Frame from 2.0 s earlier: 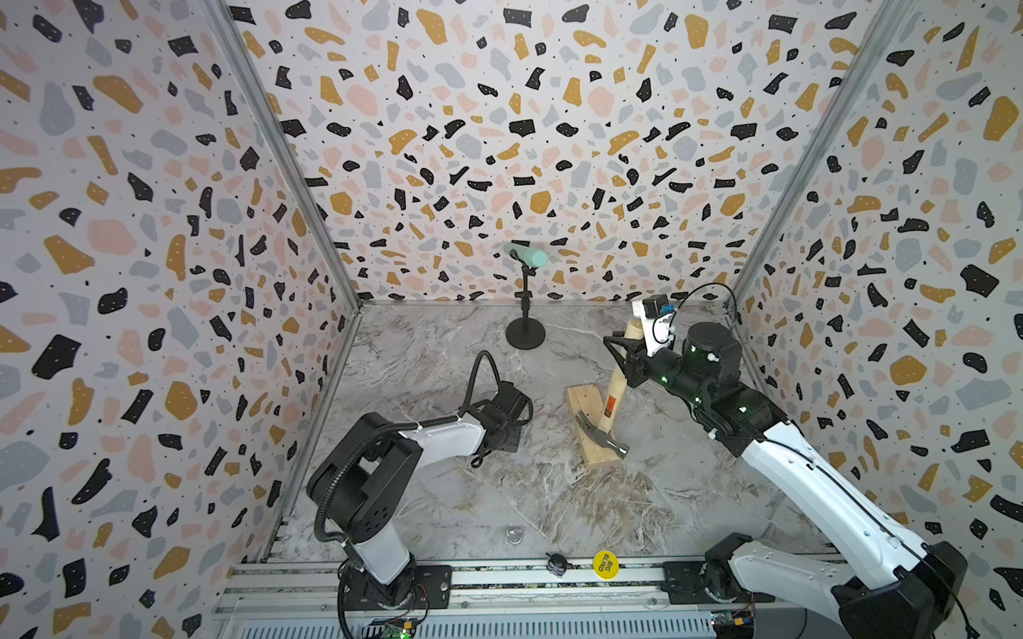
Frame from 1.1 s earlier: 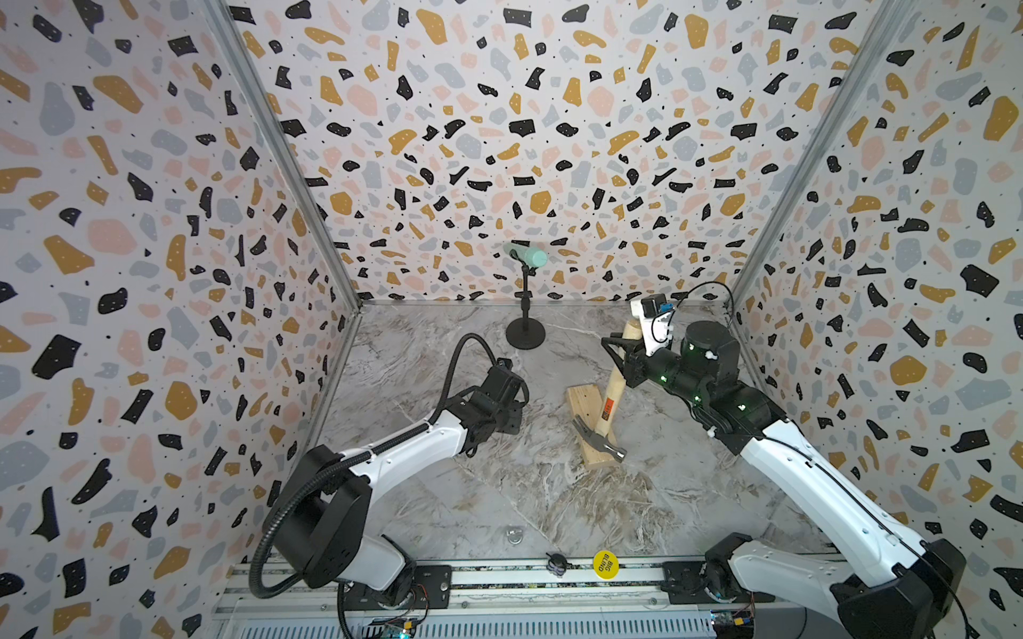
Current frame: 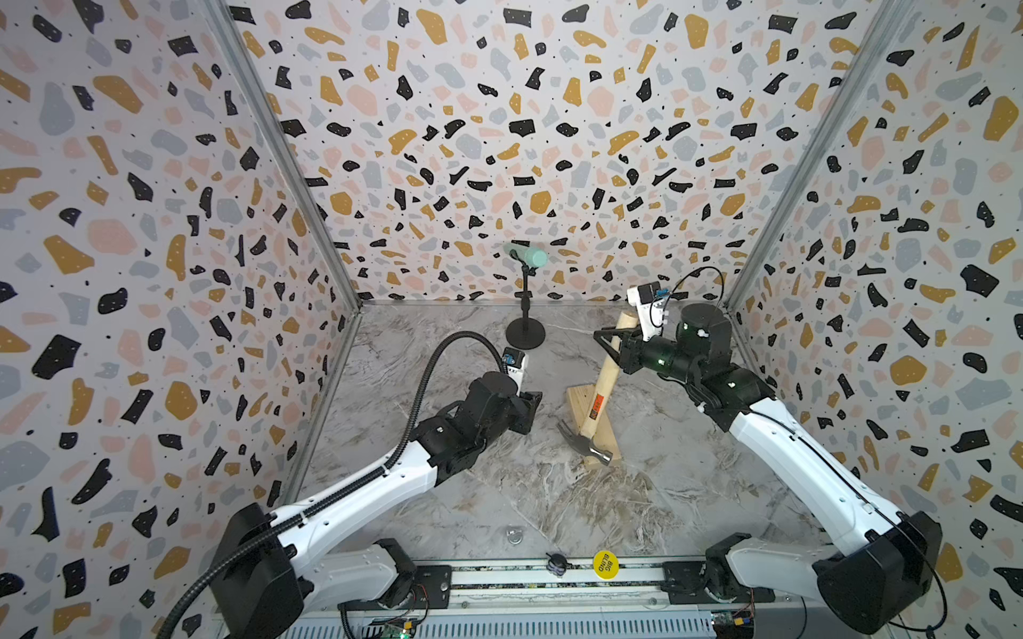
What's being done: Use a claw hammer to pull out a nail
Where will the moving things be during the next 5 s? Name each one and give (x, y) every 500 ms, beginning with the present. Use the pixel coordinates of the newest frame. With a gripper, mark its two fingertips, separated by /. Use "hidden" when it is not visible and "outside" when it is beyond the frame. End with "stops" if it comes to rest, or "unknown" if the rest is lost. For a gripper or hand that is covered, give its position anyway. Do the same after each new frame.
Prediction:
claw hammer with wooden handle: (603, 388) (595, 391) (589, 393) (583, 395) stops
robot's left gripper: (517, 388)/(537, 394) (531, 397)/(551, 406) (538, 403)/(559, 414) (551, 407)/(572, 418) (552, 409)/(574, 420) (554, 413)/(573, 423) (560, 416)/(577, 425) stops
robot's right gripper: (594, 334)/(601, 331) (587, 335)/(592, 334) (583, 334)/(588, 333) (573, 338)/(577, 337) (569, 339)/(574, 338) stops

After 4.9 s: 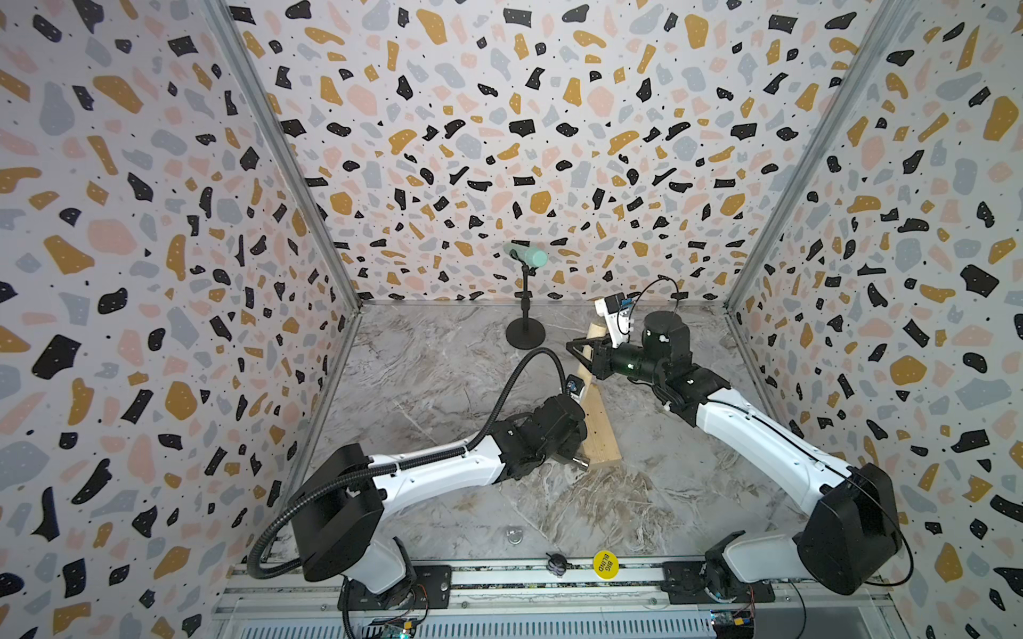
claw hammer with wooden handle: (579, 395) (579, 393) (569, 398) (554, 400) (527, 398) (504, 402) (493, 407) (490, 406) (490, 413) (488, 422) (488, 426)
robot's left gripper: (566, 418)/(575, 423) (566, 417)/(575, 421) (556, 418)/(566, 422) (537, 425)/(547, 430) (516, 421)/(526, 424) (493, 426)/(503, 428) (484, 434)/(494, 435) (484, 430)/(494, 431) (485, 431)/(494, 431) (481, 439)/(490, 439) (480, 439)/(490, 439)
robot's right gripper: (565, 346)/(571, 343) (562, 345)/(571, 342) (554, 347)/(568, 340) (569, 329)/(583, 324) (586, 320)/(599, 316) (603, 324)/(618, 321) (603, 330)/(617, 327) (603, 331)/(617, 328) (604, 333)/(618, 331) stops

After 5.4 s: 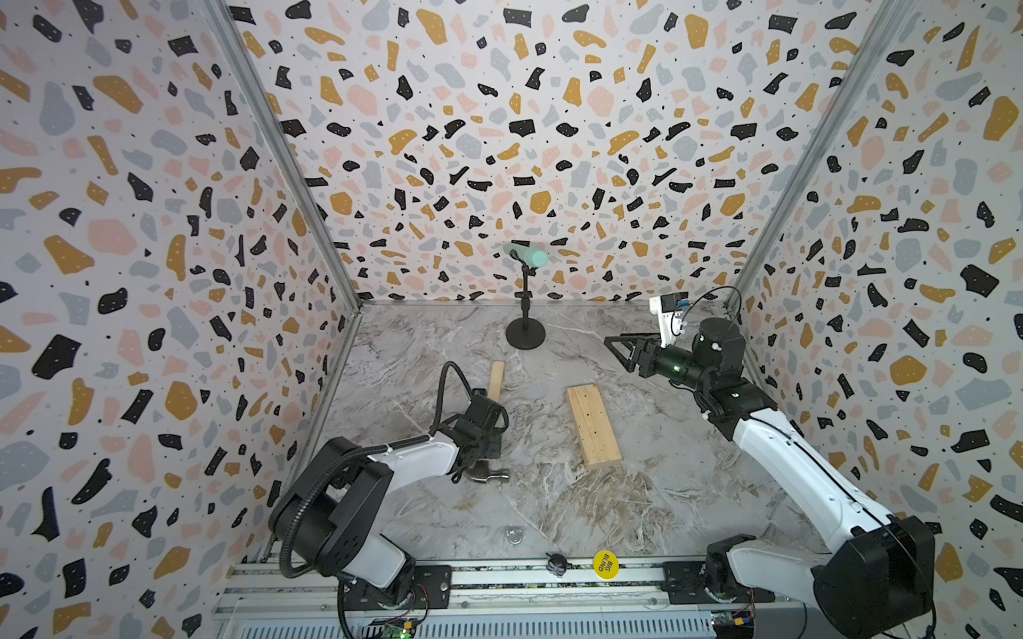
robot's left gripper: (480, 439)/(489, 439) (479, 439)/(491, 439) (473, 437)/(494, 436) (463, 418)/(502, 416) (447, 393)/(488, 386) (423, 378)/(464, 365) (412, 383)/(455, 373) (385, 385)/(429, 371) (373, 397)/(416, 383) (381, 407)/(425, 398) (393, 404)/(435, 400)
robot's right gripper: (606, 340)/(620, 337) (607, 340)/(621, 337) (609, 339)/(624, 336) (620, 338)/(640, 335) (631, 346)/(655, 347) (646, 358)/(673, 361) (657, 361)/(689, 364) (666, 359)/(702, 363) (666, 370)/(703, 374) (667, 372)/(704, 375) (664, 380)/(704, 381)

